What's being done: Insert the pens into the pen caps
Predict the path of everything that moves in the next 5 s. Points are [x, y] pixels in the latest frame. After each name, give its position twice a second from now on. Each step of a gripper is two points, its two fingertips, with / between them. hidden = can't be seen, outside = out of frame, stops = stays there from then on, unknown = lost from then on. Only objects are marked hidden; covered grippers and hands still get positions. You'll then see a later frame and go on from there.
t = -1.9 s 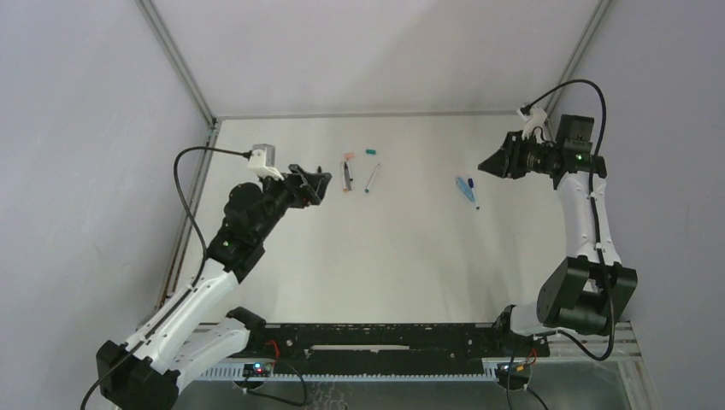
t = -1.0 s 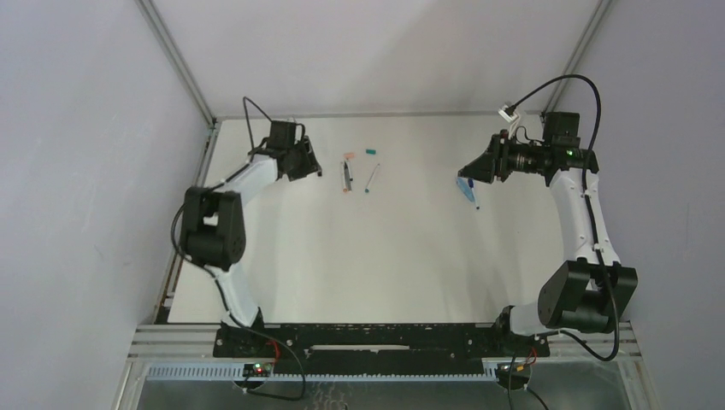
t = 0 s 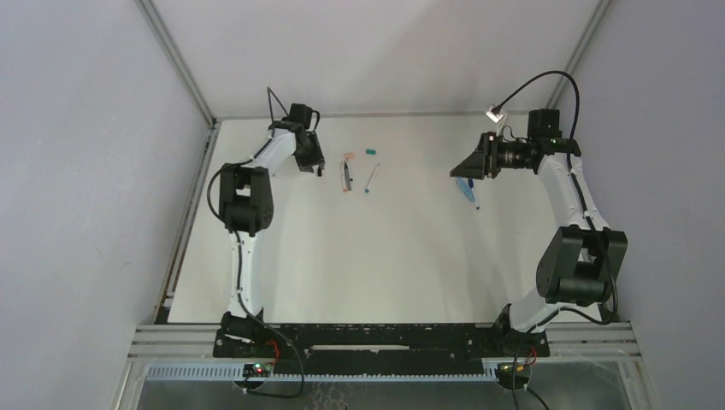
black pen cap: [319, 172] [319, 172] [318, 188] [319, 208] [322, 223] stops
robot's left gripper: [313, 171]/[322, 168] [318, 171]/[322, 170] [318, 182]/[320, 181] [318, 214]/[321, 214] [320, 221]/[329, 221] [339, 181]/[348, 179] [353, 165]/[357, 164] [349, 172]/[354, 170] stops
robot's right gripper: [451, 173]/[455, 170] [446, 172]/[450, 170] [433, 175]/[438, 173] [391, 166]/[398, 165] [395, 178]/[402, 178] [413, 168]/[419, 167] [422, 173]/[428, 173] stops

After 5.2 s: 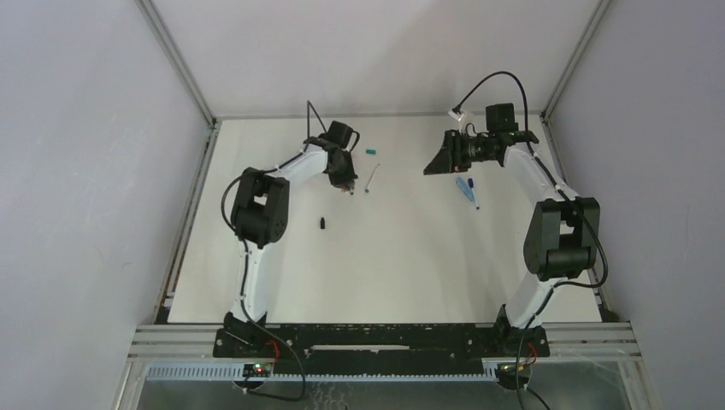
white pen with black tip: [350, 182] [349, 231] [347, 238] [347, 241] [348, 241] [362, 219] [373, 197] [379, 183] [380, 181] [379, 181] [394, 198]
robot's left gripper: [352, 189]/[353, 188] [350, 237]/[352, 237] [341, 240]/[349, 240] [347, 231]/[354, 231] [352, 234]/[352, 234] [362, 209]/[362, 209] [374, 188]/[374, 188] [377, 173]/[377, 173] [373, 170]/[373, 170] [352, 178]/[359, 175] [300, 199]/[320, 194]
robot's right gripper: [425, 171]/[431, 170] [422, 176]/[428, 175] [415, 188]/[421, 186] [417, 191]/[422, 189] [416, 195]/[422, 192] [408, 207]/[412, 203] [389, 203]/[389, 201] [382, 201]/[383, 201] [374, 193]/[373, 194] [375, 196]/[376, 196] [398, 212]/[398, 212]

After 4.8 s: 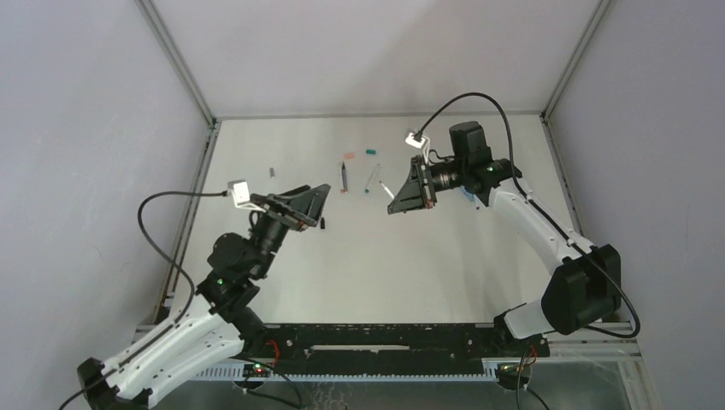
black pen cap: [322, 223] [322, 223] [322, 223] [322, 223] hidden hidden hidden hidden [343, 236] [338, 235] [331, 224]
white pen with black tip: [391, 196] [399, 201] [403, 200] [405, 198] [407, 196] [412, 193] [415, 191] stops
robot's left gripper: [310, 185]/[328, 184] [302, 215]/[321, 207] [316, 219]/[325, 217] [317, 225]/[327, 224] [329, 227]/[333, 228] [343, 234]/[348, 241] [352, 213]/[353, 214] [356, 250]/[356, 250] [347, 239]/[347, 239] [335, 238]/[335, 238] [324, 229]/[325, 229]
robot's right gripper: [389, 208]/[389, 208] [401, 215]/[401, 215] [403, 213]/[403, 212] [405, 211]/[405, 210] [406, 210]/[406, 209] [412, 205]/[412, 205] stops

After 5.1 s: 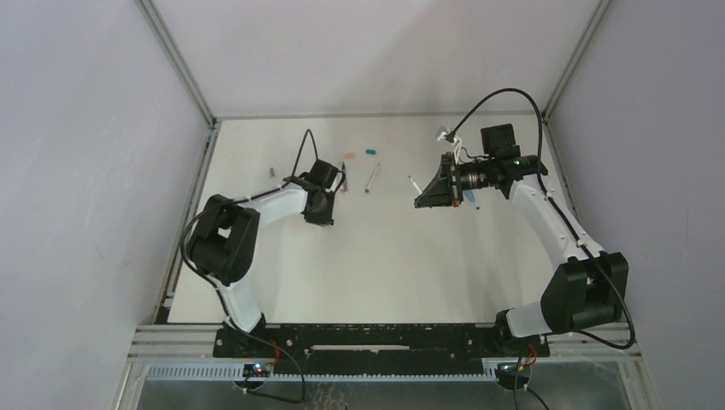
black pen cap: [328, 220] [328, 220] [328, 220] [328, 220] [328, 220] [328, 220] [328, 220] [327, 218] [328, 204] [342, 167] [350, 161]
white pen with black tip: [418, 189] [418, 189] [418, 189] [419, 189] [419, 189] [419, 189] [420, 189] [422, 189] [423, 189] [421, 185] [405, 199]
robot's left gripper: [324, 225]/[325, 225] [315, 211]/[317, 211] [271, 188]/[298, 176] [306, 211]/[314, 205] [314, 220]/[324, 214] [319, 218]/[330, 212] [322, 223]/[330, 218] [326, 221]/[329, 220] [326, 203]/[329, 201] [335, 155]/[337, 156] [346, 154]/[346, 156]
robot's right gripper: [416, 202]/[416, 202] [417, 202]/[417, 201] [417, 201]/[417, 201] [417, 201]/[417, 201] [417, 201]/[417, 201] [417, 201]/[417, 201] [418, 201]/[418, 201] [419, 200]/[419, 200] [420, 205]/[420, 205] [418, 193]/[418, 193] [398, 204]/[398, 204]

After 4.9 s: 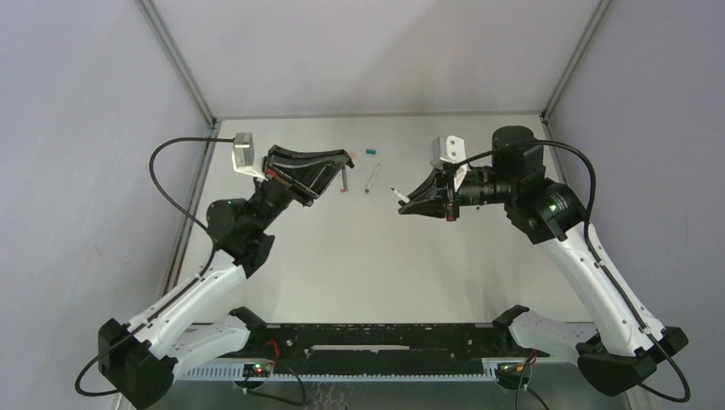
black pen cap: [349, 161] [359, 166] [370, 172] [380, 178] [383, 179] [386, 179] [388, 180] [385, 172] [382, 165] [408, 168] [437, 173]
white pen with black tip: [406, 199] [403, 199] [400, 198] [397, 197] [397, 197] [397, 196] [398, 196] [395, 188] [392, 181] [416, 183] [443, 187]
robot's left gripper: [344, 153]/[345, 155] [368, 166]/[368, 169] [374, 167]/[374, 171] [376, 169]/[376, 172] [379, 168]/[378, 172] [382, 170]/[381, 173] [386, 172]/[386, 175] [387, 164]/[387, 166] [382, 161]/[382, 164] [373, 185]/[377, 201] [341, 187]/[353, 200]
robot's right gripper: [399, 204]/[399, 203] [393, 209]/[393, 209] [392, 210]/[392, 210] [390, 211]/[390, 211] [390, 211]/[390, 211] [389, 210]/[389, 209] [390, 207]/[390, 207] [387, 193]/[387, 193] [386, 191]/[386, 190] [403, 201]/[403, 201] [440, 199]/[440, 199]

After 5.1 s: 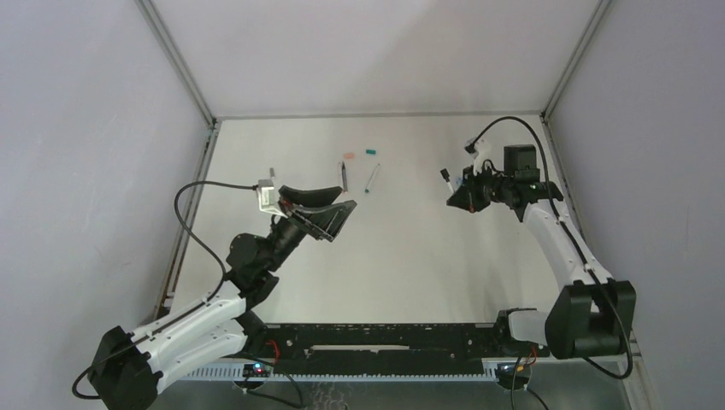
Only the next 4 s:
black pen cap: [445, 174] [454, 181] [459, 185] [454, 192] stops
white pen with black tip: [451, 188] hidden hidden [463, 205] stops
robot's left gripper: [340, 187]/[352, 200] [338, 188]/[351, 200] [339, 188]/[353, 198] [340, 189]/[354, 198] [342, 191]/[359, 197] [331, 168]/[356, 169] [351, 167]/[367, 165] [360, 172]/[372, 171] [365, 185]/[373, 183]
robot's right gripper: [449, 200]/[449, 200] [461, 211]/[462, 210] [465, 208]/[468, 207] [464, 209]/[471, 208] [467, 193]/[476, 192] [452, 194]/[458, 190] stops

